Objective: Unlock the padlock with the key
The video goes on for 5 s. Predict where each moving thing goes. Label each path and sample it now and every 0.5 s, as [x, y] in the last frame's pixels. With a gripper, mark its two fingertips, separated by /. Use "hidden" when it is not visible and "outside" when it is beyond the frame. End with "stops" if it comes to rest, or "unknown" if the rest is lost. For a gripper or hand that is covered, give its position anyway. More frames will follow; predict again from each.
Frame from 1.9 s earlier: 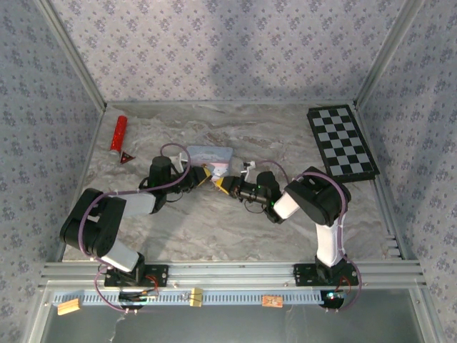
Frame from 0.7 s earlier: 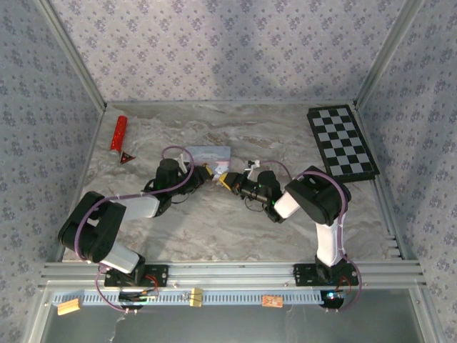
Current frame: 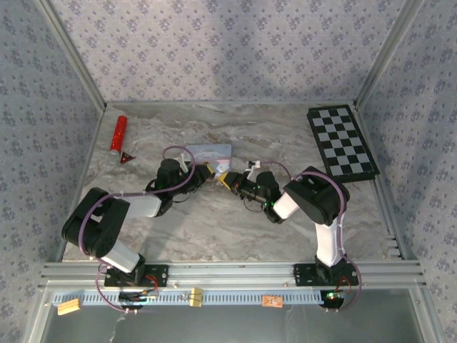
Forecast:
light blue cartoon tin box: [209, 161] [209, 161] [209, 162] [210, 162] [210, 163] [209, 168] [210, 172] [212, 174] stops
small black padlock with key: [216, 179] [216, 179] [216, 179] [216, 179] [216, 181] [217, 192] [218, 200] [221, 203] stops
robot's left gripper: [212, 173]/[213, 171] [212, 173]/[213, 171] [212, 173]/[213, 172] [213, 173]/[214, 171] [212, 175]/[214, 173] [213, 187]/[218, 183] [214, 193]/[220, 187] [217, 195]/[223, 190] [217, 194]/[222, 190] [216, 198]/[222, 195] [213, 200]/[220, 196]
robot's right gripper: [221, 177]/[221, 177] [220, 177]/[220, 177] [220, 178]/[220, 178] [217, 176]/[217, 176] [216, 178]/[216, 178] [217, 189]/[217, 189] [225, 199]/[225, 200] [224, 205]/[224, 205] [224, 206]/[224, 207] [229, 203]/[231, 208] [237, 193]/[246, 197]

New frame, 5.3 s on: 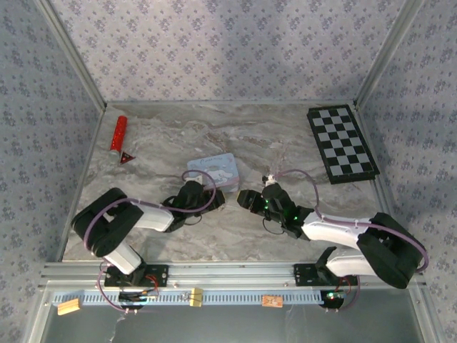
small black padlock with key: [222, 204] [220, 202] [217, 200] [215, 199] [213, 198] stops
robot's left gripper: [217, 199]/[223, 196] [223, 195]/[226, 194] [218, 194]/[219, 194] [213, 193]/[214, 192] [211, 195]/[212, 193] stops
robot's right gripper: [239, 195]/[248, 199] [239, 198]/[248, 201] [234, 206]/[244, 199] [221, 212]/[228, 200] [214, 206]/[220, 196] [214, 203]/[219, 195] [215, 202]/[219, 196] [215, 202]/[219, 196] [214, 202]/[218, 197] stops

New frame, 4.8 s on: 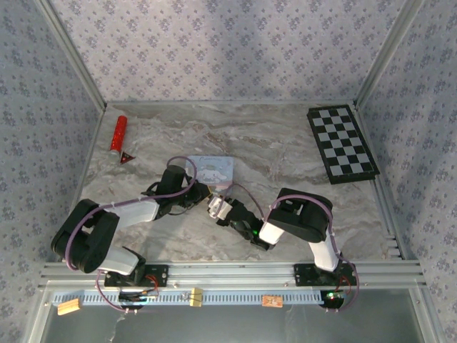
light blue cartoon tin box: [210, 174] [211, 172] [213, 171] [220, 170] [221, 170] [225, 169] [225, 169] [226, 170] stops
small black padlock with key: [211, 197] [212, 195] [216, 194] [214, 191] [216, 191] [220, 189] [223, 188] [224, 189] [226, 191] [229, 193] [230, 194]
robot's left gripper: [209, 194]/[210, 192] [210, 191]/[212, 190] [211, 191]/[215, 188] [190, 181]/[199, 177] [186, 166]/[197, 163] [195, 164]/[206, 162] [188, 167]/[199, 164] [188, 167]/[198, 164] [177, 178]/[188, 175] [190, 159]/[208, 156] [199, 163]/[216, 162]
robot's right gripper: [214, 200]/[216, 198] [216, 198]/[216, 198] [216, 199]/[217, 199] [218, 199]/[218, 199] [219, 199]/[219, 199] [225, 196]/[225, 196] [228, 195]/[228, 195] [228, 196]/[228, 196] [234, 200]/[234, 200] [234, 204]/[241, 199] [235, 202]/[243, 196]

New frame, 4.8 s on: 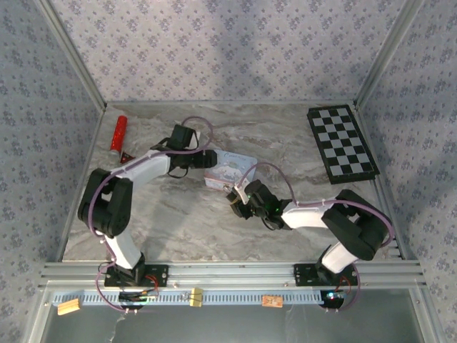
light blue cartoon tin box: [231, 171] [228, 170] [224, 169] [219, 169] [215, 169] [210, 169] [208, 169] [206, 170] stops
small black padlock with key: [231, 194] [230, 192] [227, 191] [224, 189] [221, 187] [219, 186] [218, 186] [218, 187] [218, 187] [220, 188] [222, 188]
robot's left gripper: [196, 162]/[214, 160] [197, 163]/[213, 161] [187, 166]/[204, 162] [182, 169]/[199, 164] [179, 172]/[196, 165] [177, 176]/[192, 168] [174, 180]/[189, 171] [172, 185]/[187, 175] [172, 187]/[186, 176] [175, 191]/[189, 180] [178, 194]/[193, 183]
robot's right gripper: [234, 204]/[241, 197] [235, 200]/[245, 192] [229, 199]/[237, 193] [222, 196]/[230, 191] [221, 192]/[231, 186] [217, 190]/[228, 187] [218, 188]/[226, 189] [217, 189]/[223, 191] [220, 188]/[226, 190] [223, 190]/[227, 192] [224, 189]/[229, 192]

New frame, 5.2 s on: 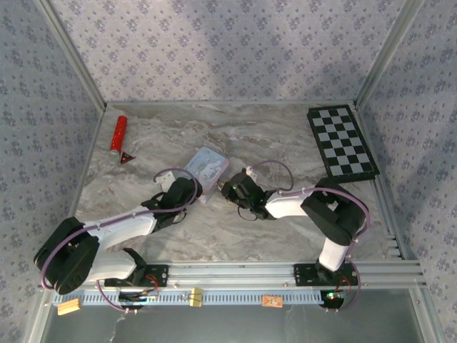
robot's left gripper: [180, 195]/[195, 184] [184, 197]/[200, 188] [190, 197]/[206, 188] [190, 197]/[207, 188] [188, 196]/[205, 187] [185, 193]/[201, 184] [184, 192]/[200, 183] [183, 192]/[199, 182] [182, 191]/[198, 182] [181, 190]/[197, 180] [179, 188]/[195, 178]
robot's right gripper: [225, 188]/[230, 191] [230, 187]/[234, 190] [231, 184]/[235, 187] [230, 180]/[235, 183] [234, 181]/[239, 183] [227, 184]/[232, 184] [222, 185]/[227, 184] [222, 186]/[224, 185] [221, 189]/[225, 188] [219, 190]/[224, 189] [221, 193]/[223, 192]

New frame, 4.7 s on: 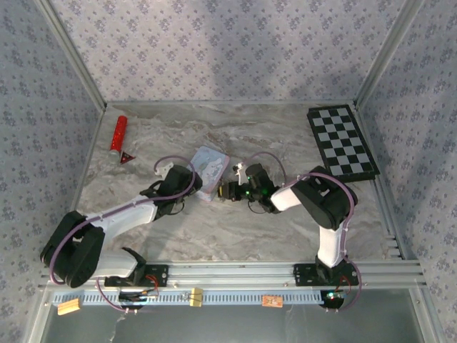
light blue cartoon tin box: [208, 173] [210, 174] [213, 174] [214, 172] [214, 169] [212, 161] [211, 154] [210, 151] stops
small black padlock with key: [221, 191] [223, 193] [225, 194] [229, 188] [235, 179] [242, 184] [250, 189] [256, 195] [260, 203] [262, 207] [263, 207]
robot's left gripper: [179, 189]/[195, 179] [179, 188]/[195, 178] [181, 188]/[196, 178] [187, 189]/[202, 180] [188, 188]/[204, 178] [188, 186]/[204, 177] [183, 164]/[200, 158] [173, 159]/[193, 155] [148, 173]/[169, 166] [137, 173]/[159, 165] [120, 170]/[145, 160]
robot's right gripper: [220, 190]/[224, 190] [223, 193]/[224, 193] [226, 192]/[227, 192] [230, 187]/[230, 187] [236, 174]/[236, 175] [243, 175]/[243, 175] [253, 182]/[254, 182] [258, 196]/[259, 196] [263, 201]/[263, 201] [262, 200]/[275, 202] [275, 166]/[301, 165]

